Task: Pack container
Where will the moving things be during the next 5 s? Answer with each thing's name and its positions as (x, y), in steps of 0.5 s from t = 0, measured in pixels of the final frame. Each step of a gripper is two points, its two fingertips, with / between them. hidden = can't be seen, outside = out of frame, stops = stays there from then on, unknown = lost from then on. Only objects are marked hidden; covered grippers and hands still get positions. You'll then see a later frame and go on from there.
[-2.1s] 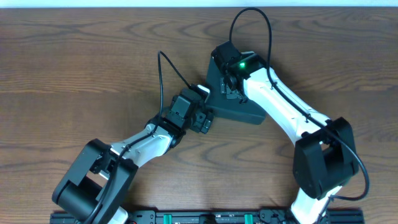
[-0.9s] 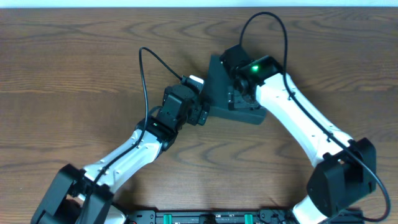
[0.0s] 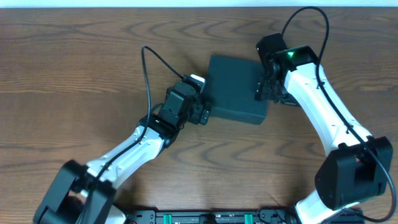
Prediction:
dark green box: (236, 89) (236, 89) (236, 89) (235, 88) (230, 87) (224, 87) (216, 87) (207, 88) (203, 88) stops
robot's left gripper: (183, 91)/(209, 101) (146, 85)/(174, 89) (154, 89)/(181, 95) (164, 91)/(189, 97) (174, 95)/(199, 101) (164, 100)/(190, 105) (152, 100)/(179, 103) (145, 102)/(172, 104) (141, 103)/(168, 105) stops
robot's right gripper: (268, 97)/(300, 102) (285, 89)/(315, 100) (281, 85)/(309, 96) (276, 84)/(303, 94) (270, 78)/(297, 88) (259, 78)/(287, 86) (249, 80)/(276, 87) (241, 79)/(269, 86) (237, 79)/(265, 86) (236, 80)/(264, 88) (235, 81)/(263, 88)

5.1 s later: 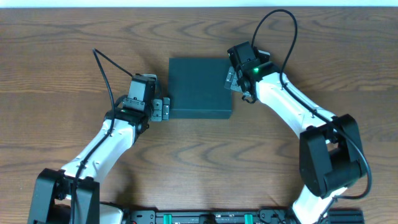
robot's left gripper: (137, 102)/(165, 104) (139, 98)/(167, 100) (133, 90)/(164, 93) (118, 124)/(152, 130) (111, 148)/(145, 154) (111, 164)/(144, 168) stops
robot's right gripper: (234, 81)/(262, 89) (229, 81)/(259, 88) (251, 73)/(286, 82) (286, 121)/(328, 120) (290, 152)/(329, 141) (290, 167)/(328, 156) (289, 167)/(328, 157) (289, 167)/(328, 157) (287, 158)/(326, 143) (271, 166)/(304, 155) (267, 170)/(298, 160)

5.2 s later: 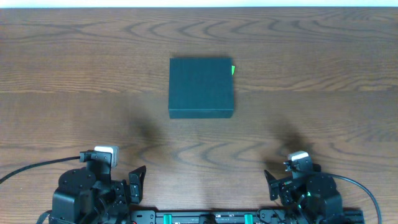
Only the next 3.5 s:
robot's left gripper: (111, 165)/(144, 169) (111, 165)/(144, 169) (93, 164)/(129, 164) (94, 159)/(129, 158) (106, 165)/(137, 167) (108, 167)/(139, 170) stops

